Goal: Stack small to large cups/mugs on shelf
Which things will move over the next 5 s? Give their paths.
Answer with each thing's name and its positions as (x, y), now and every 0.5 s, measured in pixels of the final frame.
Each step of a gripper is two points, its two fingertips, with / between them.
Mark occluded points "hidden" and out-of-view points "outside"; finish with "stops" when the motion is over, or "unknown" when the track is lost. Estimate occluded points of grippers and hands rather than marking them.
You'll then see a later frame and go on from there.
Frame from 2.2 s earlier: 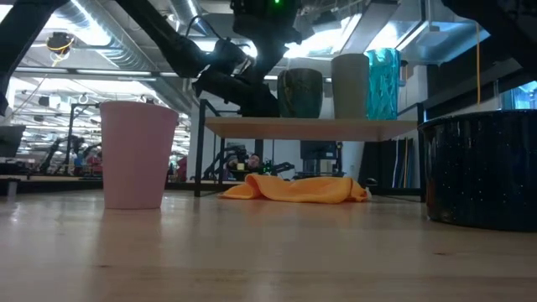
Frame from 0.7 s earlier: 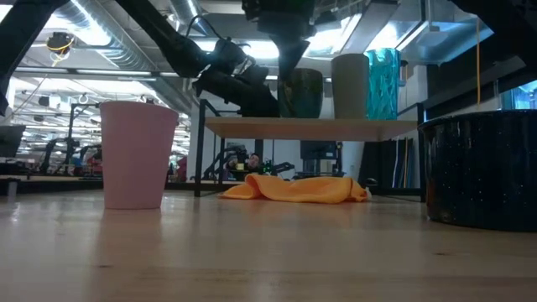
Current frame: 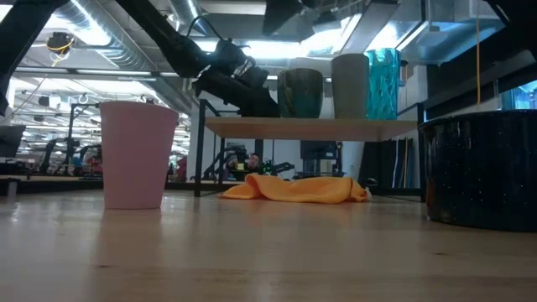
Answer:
robot's right gripper: (266, 36)/(266, 36) (264, 49)/(265, 49) (274, 70)/(275, 70) (279, 74)/(279, 74) (281, 74)/(282, 74) (273, 59)/(274, 59) (279, 61)/(280, 61) (280, 67)/(280, 67) (283, 71)/(283, 71) (288, 74)/(289, 74) (290, 74)/(290, 74)

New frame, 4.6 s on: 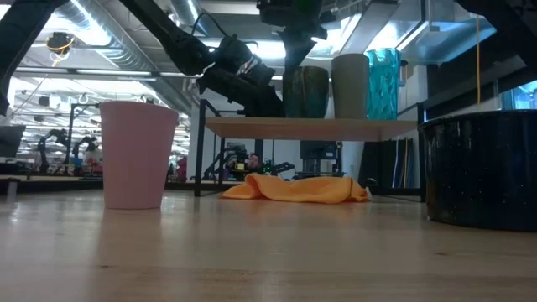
robot's left gripper: (292, 118)/(294, 116) (292, 117)/(294, 114) (293, 115)/(295, 112) (280, 126)/(283, 124) (253, 87)/(255, 84) (206, 52)/(207, 49) (185, 48)/(186, 45) (144, 97)/(142, 94) (130, 113)/(127, 108) (134, 108)/(133, 100) (132, 124)/(130, 118)
robot's right gripper: (289, 74)/(290, 74) (290, 74)/(290, 74) (293, 75)/(293, 75) (263, 64)/(264, 65) (228, 1)/(228, 2) outside outside outside stops

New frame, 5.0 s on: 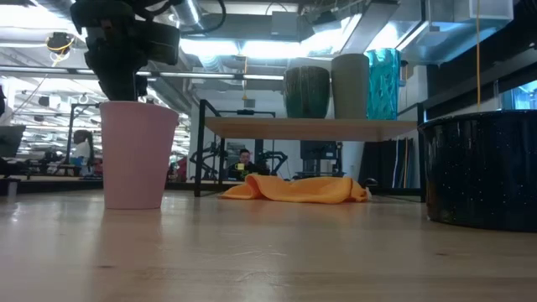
pink plastic cup: (137, 154) (137, 154) (126, 148) (143, 143) (167, 129) (262, 125) (327, 138) (358, 147) (384, 133) (347, 134) (295, 107)
robot's left gripper: (132, 124)/(130, 118) (140, 129)/(138, 125) (138, 131)/(138, 131) (154, 120)/(154, 120) (172, 111)/(172, 111) (253, 108)/(253, 108) (317, 111)/(317, 111) (346, 112)/(346, 112) (367, 100)/(367, 99) (354, 112)/(354, 111) (287, 67)/(287, 67)

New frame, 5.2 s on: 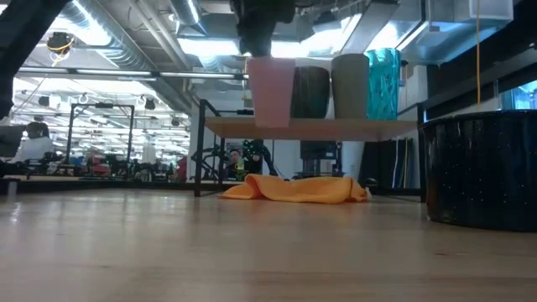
robot's left gripper: (271, 71)/(271, 71) (265, 66)/(265, 66) (269, 73)/(269, 73) (268, 76)/(268, 76) (272, 74)/(272, 74) (271, 75)/(273, 74) (270, 77)/(271, 76) (270, 73)/(271, 72) (236, 72)/(237, 71) (231, 89)/(232, 88) (245, 88)/(247, 86)

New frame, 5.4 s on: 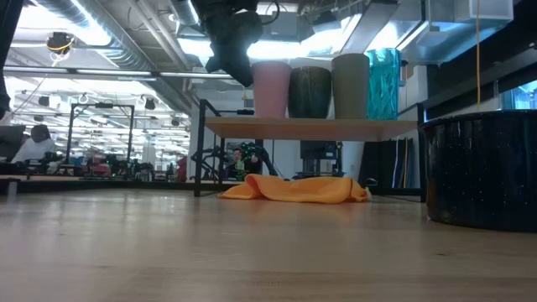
black speckled enamel mug: (489, 170) (489, 170) (489, 170) (489, 170) (489, 170) (489, 170) (489, 170) (489, 170) (489, 170) (474, 170) (408, 170)
robot's left gripper: (249, 86)/(251, 85) (241, 90)/(243, 88) (224, 58)/(226, 56) (237, 64)/(239, 60) (294, 54)/(298, 49) outside (371, 62)/(376, 57) (445, 33)/(453, 25) (458, 83)/(467, 76) (444, 119)/(452, 115) (386, 150)/(391, 149)

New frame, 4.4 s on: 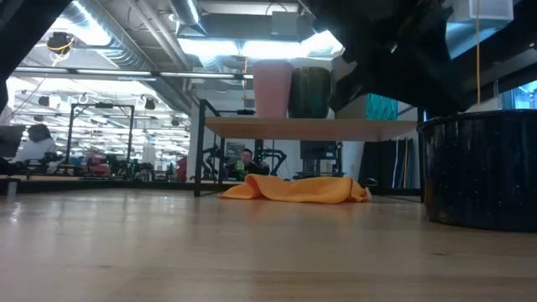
black speckled enamel mug: (487, 170) (421, 170) (367, 170) (363, 170) (363, 170) (363, 170) (353, 170) (335, 167) (314, 148) (279, 93) (243, 41)
robot's left gripper: (454, 114)/(462, 109) (391, 149)/(396, 147) (393, 136)/(397, 134) (368, 98)/(372, 97) (338, 119)/(346, 114) (330, 132)/(338, 128) (320, 158)/(328, 156) (323, 149)/(325, 148) (312, 120)/(313, 120) (282, 84)/(283, 83) (236, 30)/(237, 29)

